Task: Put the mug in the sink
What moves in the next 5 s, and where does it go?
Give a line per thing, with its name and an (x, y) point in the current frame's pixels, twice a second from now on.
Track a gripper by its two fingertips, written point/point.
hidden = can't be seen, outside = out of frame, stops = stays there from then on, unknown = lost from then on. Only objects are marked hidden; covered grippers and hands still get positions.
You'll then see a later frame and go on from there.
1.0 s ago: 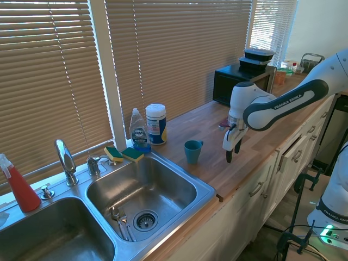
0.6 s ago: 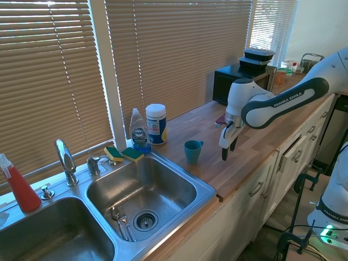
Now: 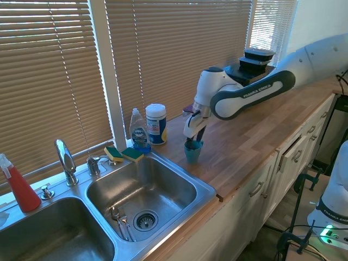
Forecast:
teal mug: (193, 151) (193, 151) (193, 151) (193, 151) (191, 151) (190, 148) (173, 167) (156, 188) (150, 198) (150, 201) (149, 200)
gripper: (199, 141)/(190, 148) (190, 149)/(180, 157) (190, 153)/(180, 161) (189, 156)/(182, 161) (188, 156)/(186, 158) (185, 153)/(185, 153) (165, 163)/(164, 163) (148, 196)/(148, 196) (145, 204)/(145, 204) (145, 206)/(145, 206) (145, 202)/(141, 205)

